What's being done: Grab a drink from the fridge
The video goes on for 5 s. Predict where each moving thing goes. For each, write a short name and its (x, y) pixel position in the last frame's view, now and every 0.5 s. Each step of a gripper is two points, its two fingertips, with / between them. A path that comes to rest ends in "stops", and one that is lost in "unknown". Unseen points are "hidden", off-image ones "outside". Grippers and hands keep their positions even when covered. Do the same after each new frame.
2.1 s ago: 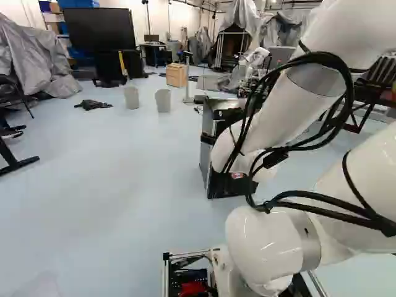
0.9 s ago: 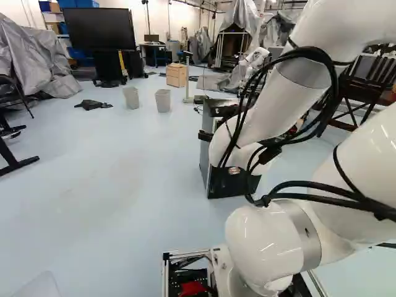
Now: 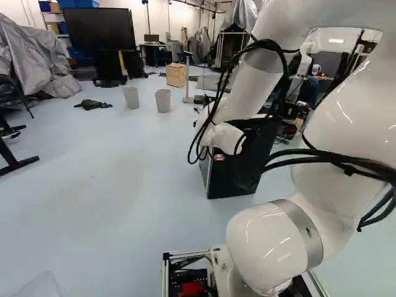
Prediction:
robot's right gripper: (200, 123)/(225, 126) (199, 121)/(223, 126) (200, 120)/(223, 129) (201, 120)/(222, 132) (202, 121)/(222, 134) (202, 121)/(222, 134) (205, 124)/(224, 136) (205, 128)/(224, 140) (207, 127)/(226, 138) (211, 125)/(228, 137) (214, 125)/(231, 137)

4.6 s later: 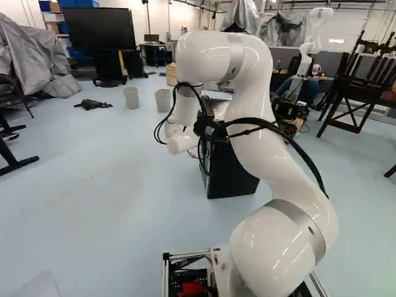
robot's right gripper: (211, 125)/(229, 137) (215, 124)/(232, 137) (217, 125)/(234, 137) (219, 128)/(238, 141) (217, 130)/(236, 142) (210, 129)/(229, 141) (207, 127)/(225, 138) (208, 125)/(225, 137) (211, 124)/(227, 136) (214, 123)/(231, 136) (216, 123)/(232, 136)

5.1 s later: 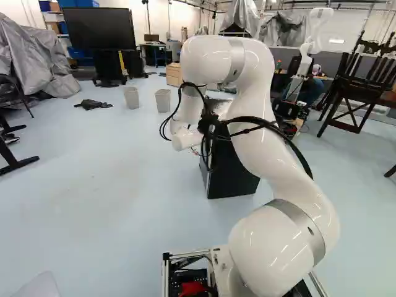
robot's right gripper: (216, 124)/(232, 136) (217, 125)/(234, 137) (219, 127)/(236, 139) (219, 129)/(237, 141) (213, 130)/(232, 141) (209, 127)/(227, 139) (208, 126)/(226, 137) (210, 124)/(227, 136) (213, 124)/(229, 136) (216, 123)/(232, 136) (219, 125)/(236, 137)

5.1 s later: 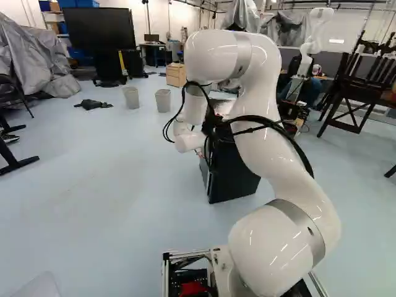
black mini fridge door: (241, 161) (244, 166) (248, 171) (249, 173) (250, 173) (256, 175) (263, 176) (269, 177) (277, 178) (285, 178) (291, 178)
robot's right gripper: (220, 126)/(237, 138) (223, 130)/(242, 143) (226, 135)/(247, 147) (231, 140)/(255, 152) (240, 145)/(266, 157) (253, 148)/(280, 161) (265, 153)/(294, 168) (280, 160)/(311, 178) (296, 165)/(327, 186) (312, 167)/(341, 192) (326, 166)/(350, 193)

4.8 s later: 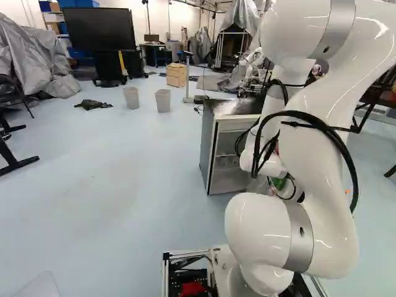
black mini fridge door: (290, 178) (294, 177) (298, 176) stops
robot's right gripper: (320, 167)/(347, 193) (333, 166)/(356, 192) (346, 165)/(365, 192) (359, 164)/(374, 192) (363, 168)/(379, 196) (355, 169)/(377, 198) (334, 160)/(363, 185) (309, 151)/(342, 171) (285, 144)/(317, 158) (268, 137)/(298, 147) (254, 133)/(282, 139)

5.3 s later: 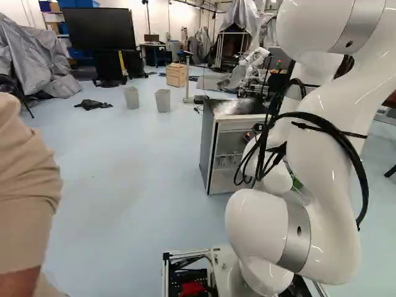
robot's right gripper: (248, 134)/(275, 140) (244, 139)/(270, 144) (255, 139)/(281, 145) (272, 137)/(300, 146) (287, 138)/(316, 151) (295, 146)/(324, 162) (291, 145)/(318, 161) (291, 147)/(316, 163) (294, 149)/(318, 165) (296, 148)/(321, 164) (297, 148)/(323, 163)

